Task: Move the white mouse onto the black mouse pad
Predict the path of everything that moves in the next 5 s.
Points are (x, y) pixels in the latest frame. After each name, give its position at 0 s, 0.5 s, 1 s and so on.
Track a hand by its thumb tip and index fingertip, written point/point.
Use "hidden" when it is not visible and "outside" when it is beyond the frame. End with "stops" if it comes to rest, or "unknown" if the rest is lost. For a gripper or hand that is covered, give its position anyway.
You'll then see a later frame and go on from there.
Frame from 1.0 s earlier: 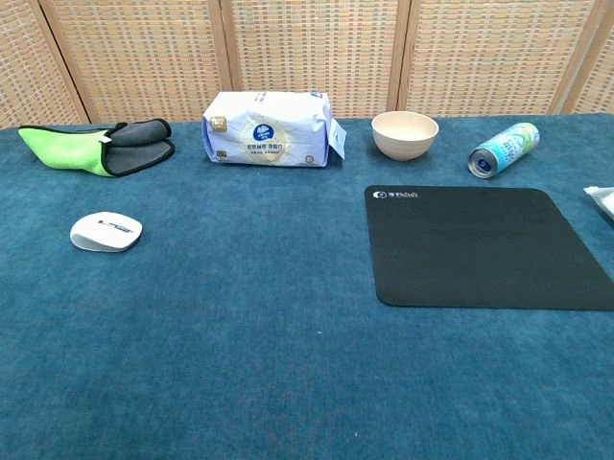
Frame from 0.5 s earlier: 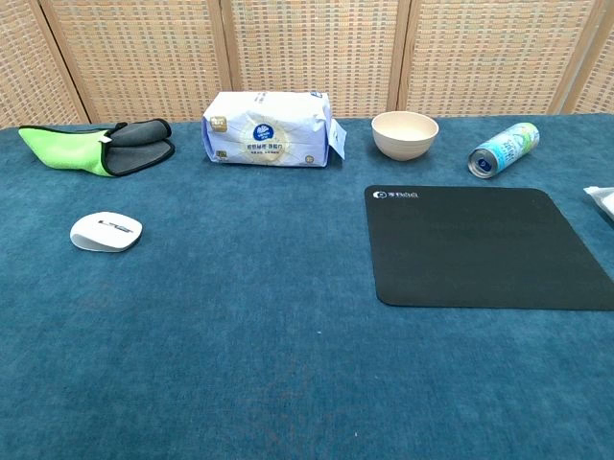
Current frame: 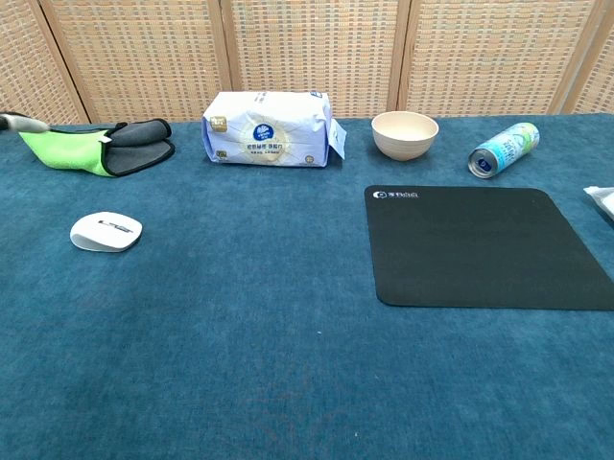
white computer mouse: (106, 232) (105, 232) (105, 233) (150, 217) (265, 207) (300, 218) (300, 228) stops
left robot hand: (0, 217)/(48, 127) (63, 241)/(109, 168) (90, 256)/(124, 209) (143, 246)/(170, 201) (259, 235)/(282, 192) (292, 241)/(322, 185) (204, 195)/(241, 105) (75, 124)/(102, 11) outside outside outside
right robot hand: outside outside outside outside outside outside outside outside (485, 229)/(437, 135) (355, 245)/(326, 167) (320, 247)/(304, 175)

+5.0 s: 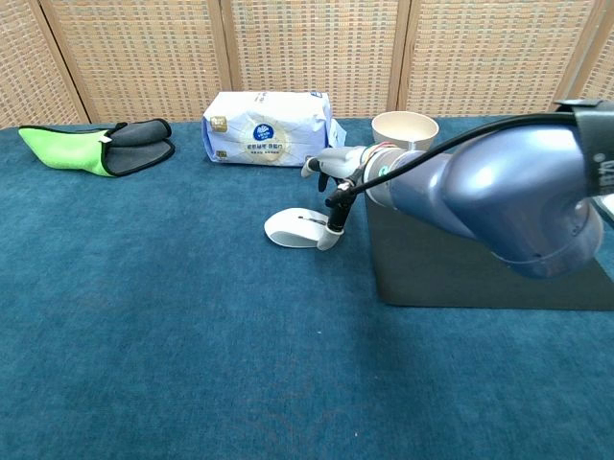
white computer mouse: (300, 228) (299, 227) (297, 225) (292, 209) (387, 268) (457, 232) (473, 212) (477, 223) (470, 224) (464, 222) (464, 222)
right robot hand: (320, 247)/(304, 175) (313, 247)/(305, 197) (305, 245)/(303, 211) (312, 227)/(289, 189) (418, 278)/(363, 248) (490, 237)/(429, 221) (504, 212)/(446, 205) (507, 218)/(451, 216) (509, 209)/(426, 214) (504, 188)/(401, 193) (531, 135)/(436, 71)

